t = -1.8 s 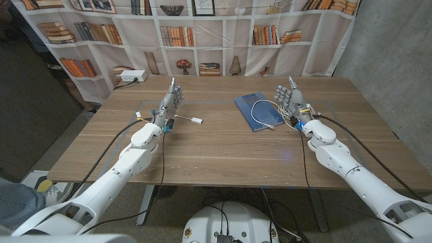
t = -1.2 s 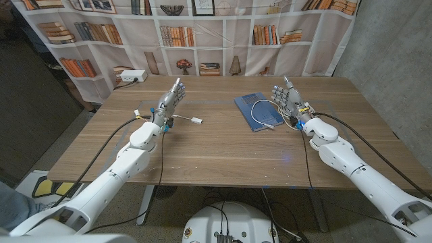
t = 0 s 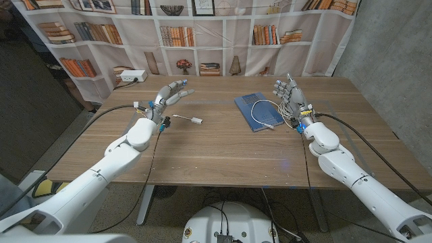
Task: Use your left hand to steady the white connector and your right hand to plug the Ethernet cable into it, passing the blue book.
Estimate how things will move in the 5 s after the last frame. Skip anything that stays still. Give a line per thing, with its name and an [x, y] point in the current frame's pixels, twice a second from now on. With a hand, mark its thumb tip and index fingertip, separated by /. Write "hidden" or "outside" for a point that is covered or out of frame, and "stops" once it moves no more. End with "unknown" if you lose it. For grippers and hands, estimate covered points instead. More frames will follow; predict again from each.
left robot hand: [194, 90]/[186, 81] [199, 94]/[190, 82] [199, 94]/[194, 83] [199, 95]/[195, 82] [197, 97]/[194, 83] [194, 100]/[194, 86] [191, 102]/[193, 89] [188, 106]/[193, 93] [187, 111]/[195, 101] [187, 113]/[198, 104] [188, 114]/[199, 107]

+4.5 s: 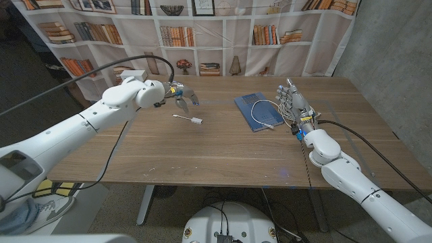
left robot hand: [187, 113]/[198, 104] [188, 115]/[199, 107] [189, 116]/[201, 109] [190, 118]/[202, 112] [190, 122]/[202, 117] [191, 124]/[201, 119] [191, 125]/[201, 119] [193, 125]/[202, 119] [195, 124]/[202, 119] stops
right robot hand: [288, 79]/[279, 87] [285, 80]/[278, 88] [282, 81]/[277, 88] [280, 82]/[275, 89] [279, 82]/[274, 89] stops

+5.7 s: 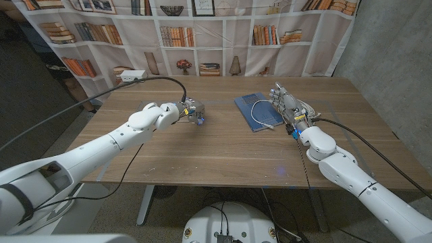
white Ethernet adapter: [194, 122] [194, 119] [194, 112] [194, 108] [194, 107] [194, 101] [195, 95] [196, 91] [197, 89] stops
left robot hand: [197, 124]/[201, 120] [196, 121]/[200, 119] [196, 113]/[200, 111] [196, 109]/[200, 107] [196, 107]/[201, 105] [196, 101]/[201, 99] [196, 94]/[201, 91] [197, 91]/[202, 87] [197, 89]/[201, 84] stops
right robot hand: [277, 83]/[272, 90] [278, 82]/[273, 88] [279, 81]/[275, 87] [279, 83]/[278, 86] [275, 87]/[280, 85] [271, 91]/[279, 85] [266, 95]/[276, 87] [261, 99]/[273, 90] [258, 103]/[271, 93] [257, 106]/[269, 95] [256, 110]/[267, 98]

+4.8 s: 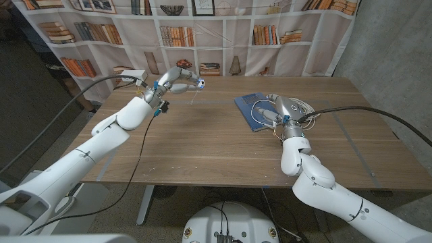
right robot hand: [257, 109]/[267, 97] [256, 112]/[266, 100] [256, 116]/[265, 103] [258, 121]/[265, 107] [260, 123]/[267, 111] [262, 125]/[268, 115] [263, 127]/[269, 117] [264, 128]/[269, 120] [264, 129]/[269, 121] stops

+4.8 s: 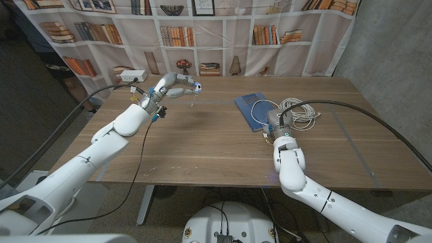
right robot hand: [265, 129]/[269, 124] [265, 129]/[269, 124] [265, 129]/[269, 124] [266, 129]/[269, 124] [266, 129]/[269, 124] [266, 129]/[269, 124] [266, 129]/[270, 124] [267, 128]/[270, 123] [267, 127]/[269, 122] [266, 124]/[268, 120] [266, 120]/[268, 116]

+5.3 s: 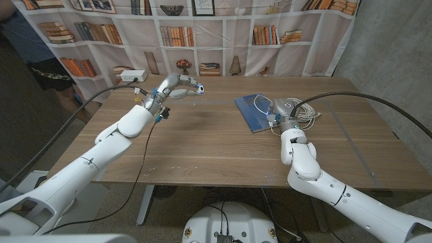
white Ethernet adapter: [199, 93] [203, 94] [207, 95] [212, 97] [219, 103] [223, 104] [225, 103] [230, 105] [233, 105] [235, 105] [238, 105]
coiled white Ethernet cable: [292, 112] [292, 112] [292, 111] [292, 109] [291, 108] [290, 106] [290, 105] stops
left robot hand: [197, 93]/[200, 86] [200, 94]/[204, 88] [205, 95]/[208, 88] [209, 95]/[214, 90] [215, 99]/[221, 95] [221, 102]/[225, 97] [223, 99]/[227, 94] [227, 101]/[232, 97] [230, 101]/[234, 96] [232, 100]/[237, 95] [234, 100]/[238, 94]
right robot hand: [267, 117]/[269, 113] [267, 114]/[269, 110] [266, 111]/[268, 106] [264, 105]/[265, 100] [261, 99]/[261, 94] [258, 91]/[257, 86] [252, 85]/[252, 80] [248, 81]/[248, 75] [245, 82]/[245, 76] [243, 83]/[243, 77] [241, 83]/[241, 77]

